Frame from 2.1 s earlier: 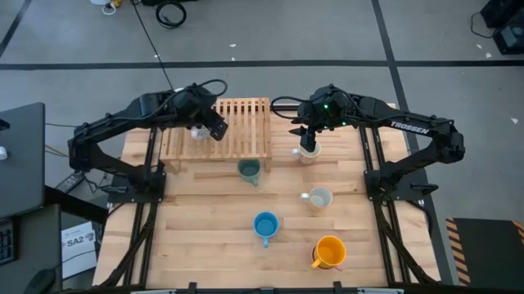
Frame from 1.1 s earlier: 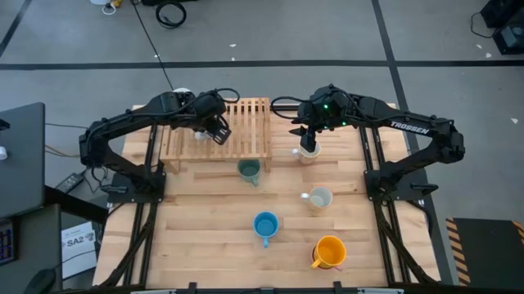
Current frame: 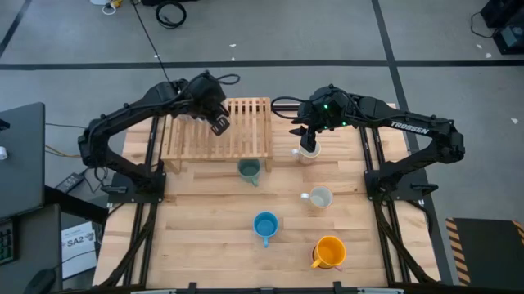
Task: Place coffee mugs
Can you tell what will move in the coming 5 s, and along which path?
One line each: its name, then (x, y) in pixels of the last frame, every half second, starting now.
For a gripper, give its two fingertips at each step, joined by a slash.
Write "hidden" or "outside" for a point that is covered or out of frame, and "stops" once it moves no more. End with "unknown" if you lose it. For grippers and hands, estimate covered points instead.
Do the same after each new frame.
robot's left gripper: (220, 111)/(221, 113) (217, 107)/(218, 108) (216, 106)/(217, 107) (215, 107)/(216, 109) (217, 107)/(218, 109) (216, 106)/(219, 110) (214, 103)/(220, 112) (217, 89)/(223, 98) (233, 109)/(238, 119) (240, 168)/(245, 179) (244, 192)/(252, 197)
robot's right gripper: (289, 132)/(291, 124) (289, 132)/(291, 124) (289, 132)/(291, 124) (289, 132)/(291, 124) (289, 132)/(291, 124) (289, 132)/(291, 124) (289, 132)/(291, 124) (291, 133)/(293, 125) (302, 131)/(304, 123) (312, 134)/(314, 125) (313, 134)/(314, 125)

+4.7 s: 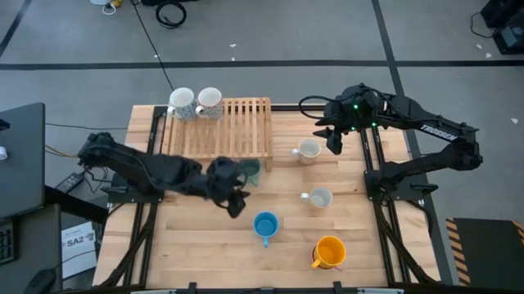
robot's left gripper: (243, 184)/(250, 193) (244, 192)/(252, 195) (254, 193)/(263, 196) (253, 184)/(262, 185) (253, 182)/(261, 183) (252, 183)/(259, 184) (249, 189)/(254, 190) (243, 190)/(248, 191) (237, 190)/(242, 193) stops

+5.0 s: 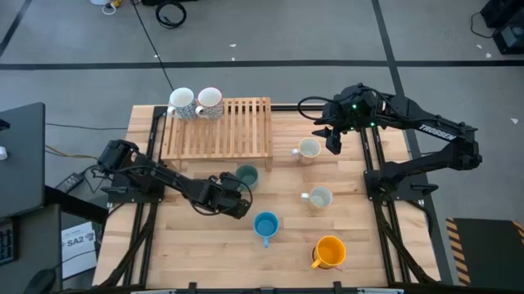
green mug: (246, 177) (244, 179) (242, 181) (238, 178) (232, 172) (224, 159) (215, 144) (199, 136) (185, 134) (182, 133) (180, 132)
robot's left gripper: (237, 190)/(239, 192) (236, 194)/(239, 196) (233, 194)/(235, 196) (229, 196)/(231, 198) (218, 185)/(220, 187) (209, 172)/(212, 175) (202, 156)/(205, 159) (186, 151)/(189, 154) (173, 147)/(175, 149) stops

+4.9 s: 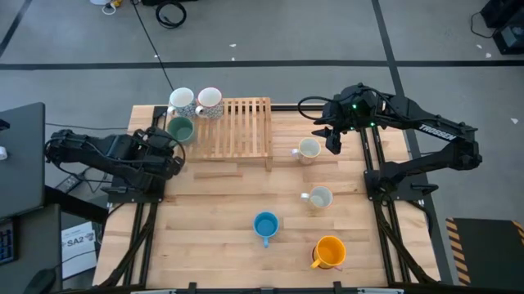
robot's left gripper: (170, 144)/(173, 147) (170, 147)/(173, 150) (170, 146)/(174, 148) (170, 144)/(174, 147) (168, 143)/(176, 149) (168, 139)/(176, 145) (188, 139)/(194, 144) (235, 180)/(240, 188) (252, 238)/(257, 243) (267, 255)/(272, 260) (270, 255)/(275, 259)
robot's right gripper: (311, 134)/(313, 125) (311, 134)/(313, 125) (311, 134)/(313, 125) (311, 134)/(313, 125) (311, 134)/(313, 125) (311, 134)/(313, 125) (311, 137)/(312, 128) (311, 157)/(310, 147) (313, 167)/(310, 157) stops

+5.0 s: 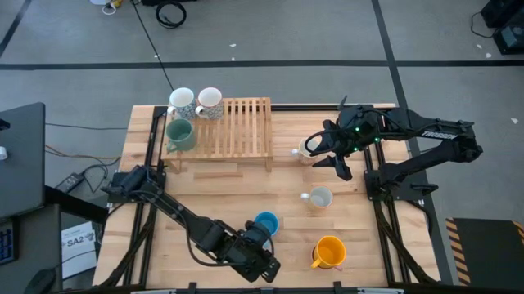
blue mug: (265, 225) (265, 225) (265, 225) (265, 225) (264, 225) (263, 224) (262, 224) (261, 223) (262, 223) (262, 219) (264, 203)
robot's left gripper: (270, 255)/(275, 259) (266, 247)/(272, 252) (261, 243)/(272, 250) (261, 243)/(271, 248) (260, 239)/(271, 244) (246, 232)/(256, 239) (247, 232)/(255, 239) (249, 234)/(253, 237) (249, 234)/(252, 237) (251, 233)/(253, 235) (250, 213)/(252, 215)

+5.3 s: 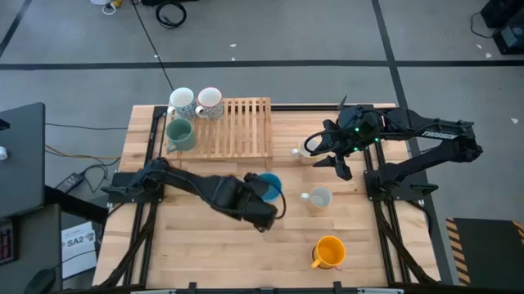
blue mug: (267, 188) (263, 158) (259, 141) (255, 124) (239, 123) (215, 131) stops
robot's left gripper: (253, 199)/(255, 201) (250, 171)/(252, 174) (242, 152)/(245, 155) (240, 135)/(243, 138) (231, 144)/(233, 146) (205, 147)/(208, 148) stops
robot's right gripper: (313, 167)/(311, 157) (316, 168)/(314, 158) (324, 166)/(322, 156) stops

